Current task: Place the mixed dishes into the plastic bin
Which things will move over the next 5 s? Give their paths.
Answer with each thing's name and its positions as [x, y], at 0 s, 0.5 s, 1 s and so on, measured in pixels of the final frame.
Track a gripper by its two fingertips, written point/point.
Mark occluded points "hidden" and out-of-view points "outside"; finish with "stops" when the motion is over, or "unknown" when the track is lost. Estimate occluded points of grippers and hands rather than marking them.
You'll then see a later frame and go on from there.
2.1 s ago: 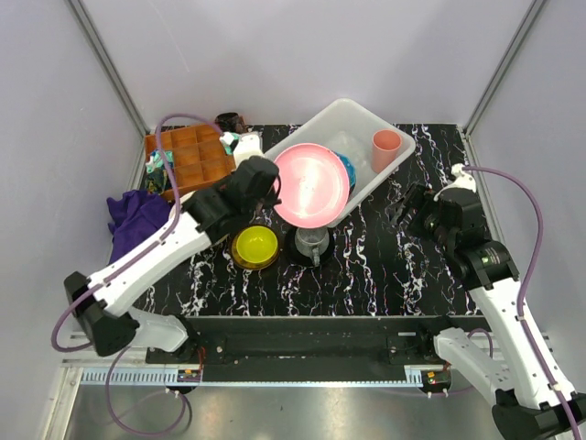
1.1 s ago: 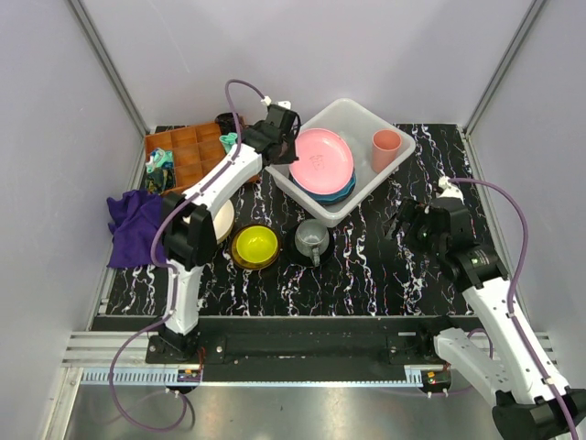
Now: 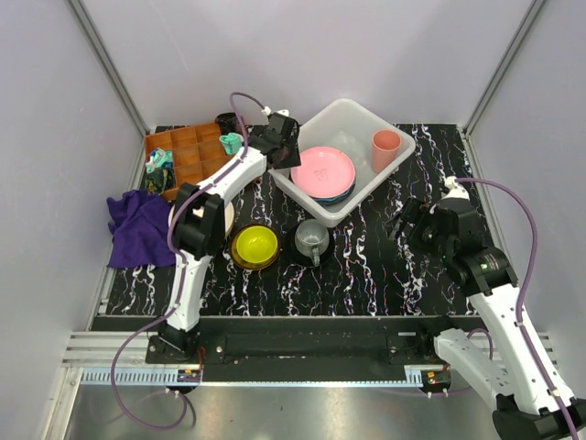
robot's left gripper: [287, 164]/[296, 162] [260, 158]/[284, 153] [217, 210]/[246, 201] [186, 234]/[213, 218] [172, 255]/[195, 234] [172, 258]/[192, 236] [175, 248]/[189, 230] [180, 242]/[190, 229] [183, 239]/[187, 234] [182, 237]/[184, 236] [181, 239]/[183, 237]
robot's right gripper: [386, 226]/[413, 236] [388, 229]/[415, 239] [376, 229]/[402, 237] [350, 210]/[375, 215] [286, 199]/[313, 198] [282, 203]/[308, 201] [288, 207]/[315, 205] [292, 207]/[319, 205] [293, 207]/[321, 204] [293, 208]/[321, 205] [296, 216]/[324, 214]

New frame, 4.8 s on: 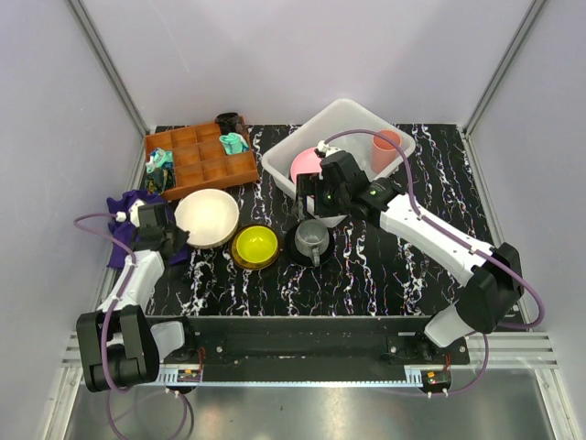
large cream bowl: [207, 218] [205, 227] [206, 225] [217, 224] [241, 228] [248, 225] [251, 218] [252, 218] [253, 219] [255, 223] [255, 224]
robot's left gripper: [182, 238]/[184, 236] [178, 243]/[180, 241] [176, 239]/[178, 237] [188, 237]/[190, 236] [208, 234]/[211, 233] [216, 232]/[218, 230] [218, 225]/[220, 224] [219, 225]/[222, 224] [220, 226]/[222, 224] stops
robot's right gripper: [294, 211]/[322, 208] [296, 217]/[324, 214] [293, 219]/[320, 217] [273, 206]/[298, 203] [264, 215]/[289, 209] [268, 219]/[285, 215] [272, 224]/[286, 221] [272, 224]/[287, 221] [272, 225]/[289, 221] [273, 222]/[289, 219] [276, 221]/[288, 218]

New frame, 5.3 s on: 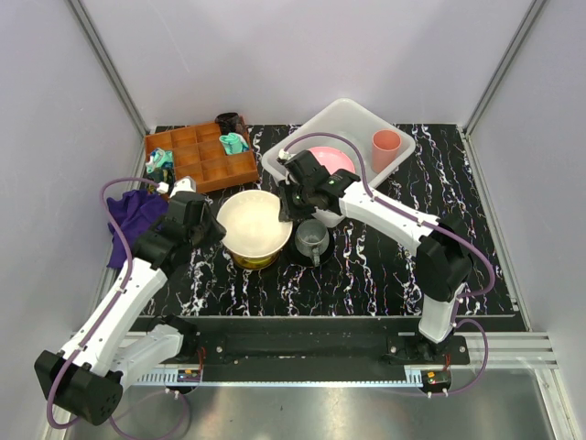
large cream bowl: [255, 224] [255, 225] [261, 234] [265, 236] [291, 200] [322, 163] [323, 158] [322, 154] [322, 155] [320, 155] [318, 152]
robot's left gripper: [221, 230]/[224, 229] [222, 231]/[224, 230] [225, 216]/[233, 211] [225, 212]/[235, 206] [220, 213]/[236, 202] [221, 215]/[238, 204] [224, 217]/[241, 207] [228, 218]/[245, 208] [230, 219]/[247, 209] stops
robot's right gripper: [281, 219]/[285, 219] [284, 221]/[286, 220] [291, 229]/[294, 229] [295, 230]/[297, 230] [318, 200]/[320, 200] [351, 170]/[353, 170] [354, 160]/[356, 161] [348, 163]/[350, 163] [347, 163]/[349, 164] [345, 165]/[347, 165] [342, 161]/[344, 162]

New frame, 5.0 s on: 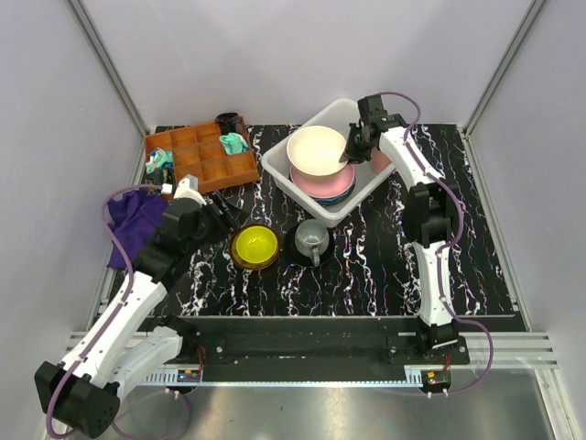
robot's left gripper: [231, 223]/[248, 213] [231, 224]/[248, 215] [231, 224]/[248, 215] [231, 224]/[248, 214] [230, 226]/[247, 216] [230, 241]/[246, 231] [225, 252]/[242, 241] [231, 255]/[243, 247] [236, 252]/[244, 247] [240, 252]/[243, 250] [241, 252]/[241, 252]
robot's right gripper: [342, 161]/[344, 162] [340, 162]/[342, 163] [337, 164]/[342, 165] [328, 154]/[343, 159] [333, 132]/[352, 138] [336, 159]/[358, 163] [330, 200]/[352, 202] [333, 212]/[355, 214] [334, 213]/[356, 216] [335, 214]/[357, 217] [335, 223]/[357, 225]

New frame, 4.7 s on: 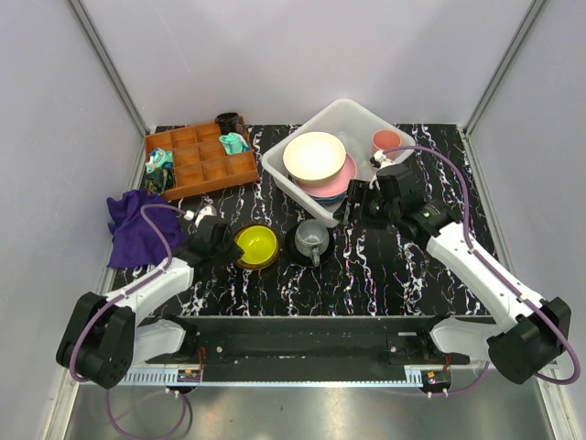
small yellow-green bowl: [256, 245] [257, 247] [281, 256] [284, 267] [283, 271] stops
grey mug: [312, 240] [312, 240] [312, 240] [312, 240] [312, 240] [312, 240] [312, 241] [311, 241] [316, 241] [330, 244] [352, 256]
robot's left gripper: [241, 251]/[242, 251] [243, 253]/[243, 253] [265, 259]/[265, 259] [266, 272]/[266, 272] [263, 275]/[266, 274] [261, 276]/[270, 273] [256, 277]/[274, 271] [255, 277]/[274, 271] [251, 270]/[274, 261] [245, 268]/[269, 259] [236, 269]/[259, 258]
robot's right gripper: [335, 216]/[357, 218] [332, 226]/[355, 228] [325, 235]/[347, 236] [322, 234]/[345, 234] [317, 231]/[339, 231] [320, 232]/[336, 232] [324, 233]/[330, 233] [325, 234]/[328, 234] [330, 233]/[333, 233] [350, 238]/[352, 238] [371, 251]/[373, 250]

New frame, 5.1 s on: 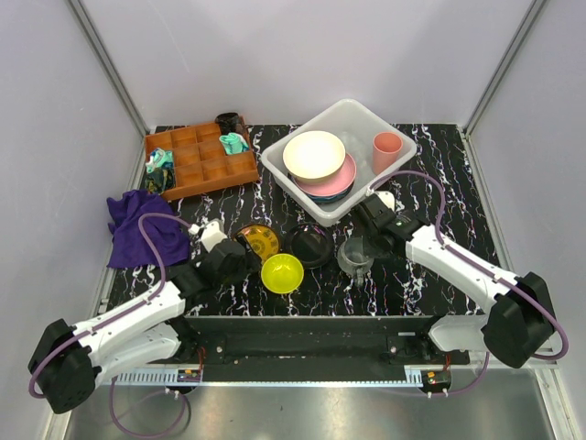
yellow patterned saucer: [255, 247] [255, 247] [255, 247] [255, 247] [255, 246] [257, 242] [258, 238] [263, 239] [256, 243] [251, 239] [251, 231]
robot's left gripper: [236, 269]/[258, 258] [234, 268]/[257, 257] [233, 270]/[256, 259] [232, 270]/[255, 258] [237, 271]/[253, 259] [246, 263]/[254, 255] [248, 262]/[252, 256] [249, 259]/[250, 259] [240, 261]/[241, 261] [231, 252]/[232, 251] [233, 242]/[233, 242]
robot's right gripper: [372, 252]/[374, 252] [375, 260]/[377, 260] [373, 260]/[378, 260] [363, 256]/[386, 256] [366, 232]/[391, 235] [366, 234]/[393, 236] [366, 235]/[392, 237] [365, 236]/[392, 237] [363, 236]/[390, 237] [351, 233]/[378, 233] [324, 232]/[349, 231]

